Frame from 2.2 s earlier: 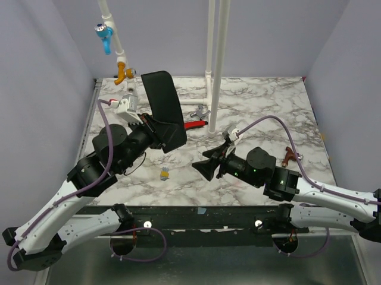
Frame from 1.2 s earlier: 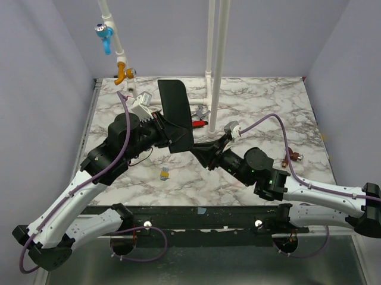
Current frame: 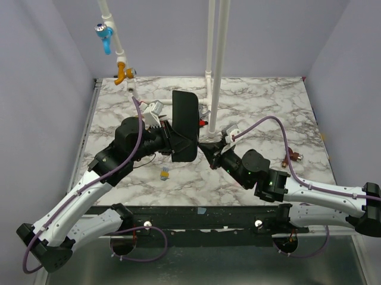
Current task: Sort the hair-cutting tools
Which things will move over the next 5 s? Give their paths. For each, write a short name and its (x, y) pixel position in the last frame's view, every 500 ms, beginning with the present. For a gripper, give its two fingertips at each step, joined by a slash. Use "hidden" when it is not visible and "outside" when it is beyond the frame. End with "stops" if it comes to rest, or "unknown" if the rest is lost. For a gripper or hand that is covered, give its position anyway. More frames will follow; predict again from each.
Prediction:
black zip case: (185, 126) (188, 148) (186, 153) (186, 160) (186, 166) (185, 169) stops
silver thinning scissors: hidden (211, 129) (211, 129) (210, 137) (210, 144) (209, 145) (206, 141) stops
robot's left gripper: (191, 142)/(192, 142) (190, 165)/(191, 165) (189, 169)/(190, 169) (189, 178)/(190, 178) (188, 183)/(189, 184) (187, 184)/(187, 185) (186, 183)/(187, 184) (188, 183)/(188, 184) (187, 181)/(188, 182) (187, 182)/(187, 183) (187, 184)/(187, 185)
robot's right gripper: (201, 142)/(201, 142) (206, 137)/(206, 137) (207, 137)/(207, 137) (210, 142)/(210, 142) (212, 144)/(213, 144) (210, 152)/(220, 146) (209, 158)/(218, 153) (205, 162)/(211, 158) (201, 159)/(207, 153) (205, 153)/(213, 145) (203, 138)/(213, 132)

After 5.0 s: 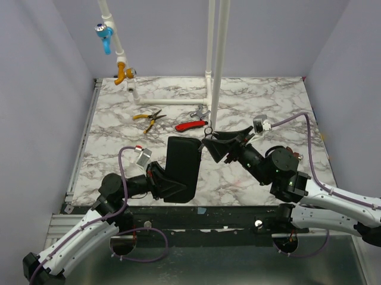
black zip case: (183, 170) (182, 168) (180, 167) (180, 166) (181, 166) (181, 163) (181, 161) (182, 160) (182, 159) (182, 159) (176, 149)
silver thinning scissors: (205, 139) (202, 139) (199, 138) (198, 138) (198, 138) (200, 136) (201, 134) (202, 133) (202, 132) (202, 132) (195, 122)
robot's left gripper: (187, 184)/(187, 185) (186, 183)/(186, 184) (185, 181)/(185, 183) (186, 180)/(186, 182) (186, 180)/(186, 181) (186, 179)/(186, 180) (185, 175)/(185, 177) (187, 174)/(187, 176) (187, 175)/(187, 176) (187, 174)/(188, 176) (186, 170)/(187, 171)
robot's right gripper: (203, 138)/(213, 132) (199, 150)/(204, 143) (195, 156)/(197, 152) (195, 155)/(195, 154) (197, 156)/(197, 156) (202, 163)/(202, 161) (207, 160)/(210, 155) (199, 153)/(201, 148) (203, 150)/(205, 145) (199, 149)/(202, 144) (203, 148)/(207, 141)

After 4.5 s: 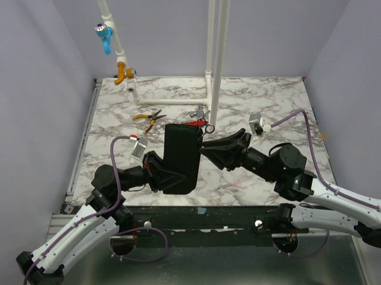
black zip case: (182, 159) (176, 149) (169, 138) (169, 139) (172, 141) (173, 142) (174, 143) (175, 145) (177, 147) (180, 150) (184, 154)
silver thinning scissors: (202, 132) (195, 122) (187, 112) (186, 114) (189, 117) (191, 119) (192, 120) (195, 123) (198, 125) (203, 131) (208, 137)
robot's left gripper: (187, 174)/(188, 176) (186, 169)/(187, 171) (171, 155)/(172, 156) (166, 157)/(168, 158) (169, 157)/(171, 158) (170, 157)/(172, 158) (171, 159)/(173, 160) (171, 159)/(173, 160) (173, 160)/(175, 162) (177, 164)/(178, 165) (183, 170)/(184, 171)
robot's right gripper: (199, 149)/(202, 144) (203, 148)/(207, 141) (210, 147)/(216, 140) (191, 149)/(199, 142) (187, 142)/(196, 135) (188, 137)/(197, 132) (189, 136)/(193, 133) (189, 135)/(193, 133) (192, 137)/(192, 137) (196, 147)/(196, 147) (194, 159)/(194, 159)

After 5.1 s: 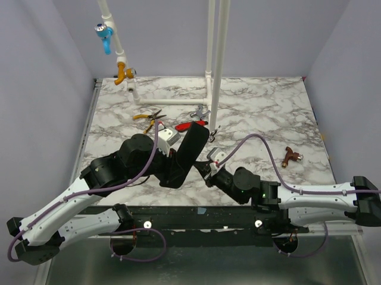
black zip case: (185, 155) (188, 150) (191, 154) (194, 157) (198, 160) (205, 167) (207, 167) (205, 165) (203, 163) stops
silver thinning scissors: (209, 138) (211, 132) (213, 136) (214, 139) (215, 142) (221, 156) (221, 157) (220, 155) stops
robot's left gripper: (183, 170)/(185, 171) (188, 164)/(189, 165) (194, 162)/(196, 163) (197, 163)/(198, 164) (201, 172)/(202, 173) (211, 177)/(212, 176) (209, 177)/(214, 175) (206, 175)/(215, 172) (202, 171)/(215, 169) (194, 170)/(210, 170) (183, 172)/(200, 172)
robot's right gripper: (193, 163)/(193, 163) (191, 181)/(191, 181) (185, 189)/(185, 189) (181, 195)/(184, 190) (214, 178)/(225, 170) (216, 167)/(231, 165) (221, 161)/(235, 162) (217, 159)/(230, 161) (214, 159)/(226, 162) (214, 159)/(222, 163) (207, 160)/(214, 163)

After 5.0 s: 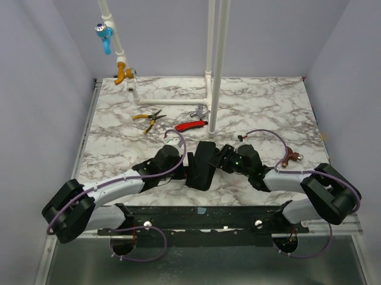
black zip case: (202, 166) (202, 165) (202, 163) (201, 165) (200, 166) (200, 167) (200, 167) (202, 169) (204, 170) (206, 170) (210, 172)
silver thinning scissors: (217, 156) hidden (216, 158) (217, 157) (216, 158) (216, 156) (216, 155) (218, 158) (221, 161) (224, 164) (230, 169)
silver hair-cutting scissors: hidden hidden (201, 170) (199, 172) (198, 174) (198, 175) (198, 175) (199, 177) (201, 177) (203, 177) (207, 179)
robot's left gripper: (183, 172)/(200, 172) (187, 173)/(203, 179) (190, 174)/(194, 176) (186, 175)/(187, 175) (184, 178)/(186, 179) (185, 179)/(185, 180) (185, 180)/(186, 180) (185, 181)/(186, 181) (187, 180)/(188, 180) (189, 179)/(190, 180) (195, 180)/(195, 180)
robot's right gripper: (207, 160)/(213, 163) (200, 156)/(203, 158) (199, 153)/(203, 156) (219, 150)/(226, 153) (219, 157)/(225, 160) (222, 153)/(223, 153) (219, 149)/(223, 150) (220, 139)/(227, 140) (217, 145)/(224, 146) (220, 156)/(227, 157) (227, 151)/(234, 152)

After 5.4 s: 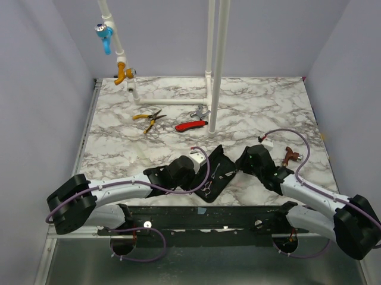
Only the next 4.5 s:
silver thinning scissors: (234, 172) (235, 172) (231, 175) (227, 177) (224, 180) (222, 182) (221, 184) (219, 187) (218, 190) (219, 190)
robot's right gripper: (237, 161)/(245, 164) (241, 166)/(249, 169) (235, 166)/(243, 168) (231, 167)/(236, 168) (226, 171)/(231, 170) (225, 175)/(231, 174) (227, 177)/(231, 177) (220, 181)/(224, 181) (221, 186)/(226, 186) (224, 182)/(228, 183)

